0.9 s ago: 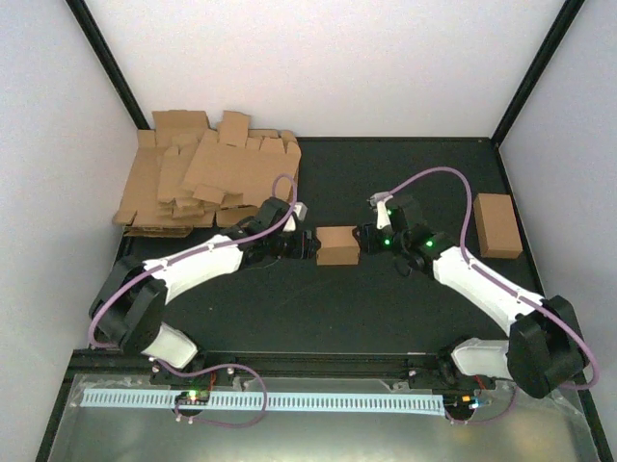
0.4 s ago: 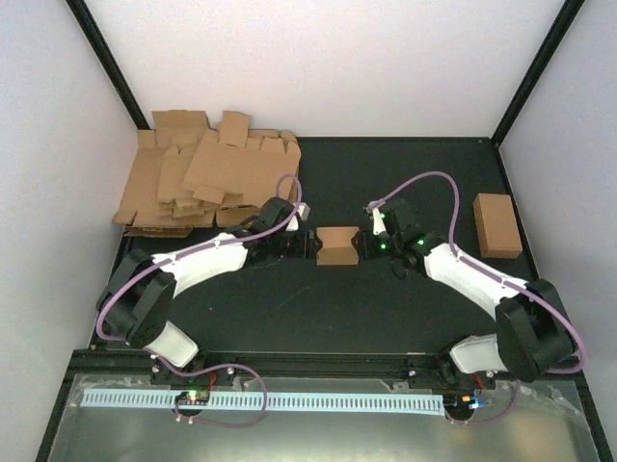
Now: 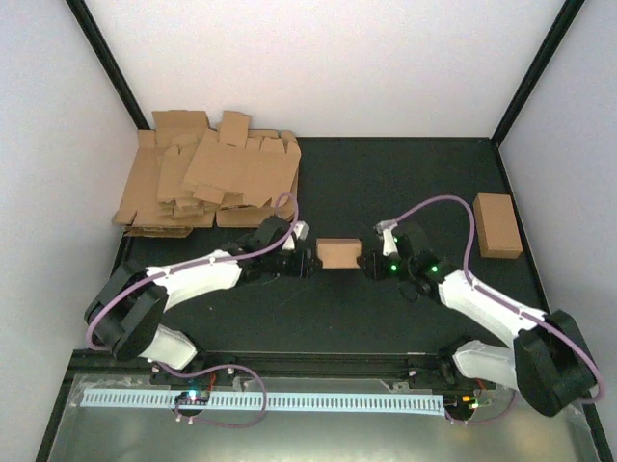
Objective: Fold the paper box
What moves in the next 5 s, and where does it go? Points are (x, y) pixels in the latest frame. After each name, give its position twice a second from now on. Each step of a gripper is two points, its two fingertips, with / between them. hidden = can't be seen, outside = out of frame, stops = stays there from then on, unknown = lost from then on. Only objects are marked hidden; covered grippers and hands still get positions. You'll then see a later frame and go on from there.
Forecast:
small square cardboard box: (338, 253) (341, 269) (341, 269) (341, 269) (341, 269) (340, 268) (343, 267) (342, 267) (340, 267) (338, 266) (337, 263)
robot's left gripper: (305, 263)/(321, 265) (291, 273)/(313, 275) (284, 263)/(306, 264) (296, 272)/(313, 272) (309, 277)/(325, 273) (319, 280)/(333, 276) (318, 276)/(332, 272) (316, 276)/(325, 271) (315, 274)/(320, 271) (315, 274)/(320, 271) (310, 275)/(319, 269)
robot's right gripper: (358, 260)/(373, 258) (354, 269)/(383, 266) (329, 273)/(361, 267) (340, 266)/(372, 260) (349, 268)/(378, 269) (340, 267)/(363, 271) (347, 267)/(367, 273) (355, 266)/(375, 273) (350, 267)/(367, 279) (349, 266)/(358, 278) (350, 265)/(357, 276)

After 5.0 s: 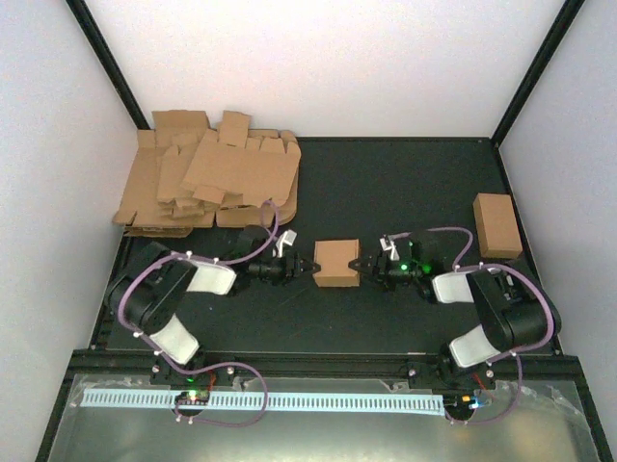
small square cardboard box: (336, 263) (377, 222) (474, 203) (509, 213) (511, 227) (512, 228) (512, 225) stops
robot's left gripper: (309, 274)/(319, 268) (298, 235)/(313, 233) (298, 244)/(313, 243) (301, 247)/(317, 246) (306, 247)/(322, 246) (305, 247)/(321, 247) (306, 247)/(321, 246) (306, 247)/(322, 246) (306, 246)/(322, 246) (306, 246)/(322, 246) (287, 228)/(313, 233)
robot's right gripper: (350, 264)/(357, 275) (388, 229)/(393, 241) (474, 210)/(475, 228) (506, 219)/(500, 237) (507, 234)/(499, 252) (509, 228)/(500, 251) (515, 211)/(506, 244) (517, 211)/(511, 246) (518, 206)/(513, 241) (517, 198)/(517, 233) (418, 187)/(449, 197)

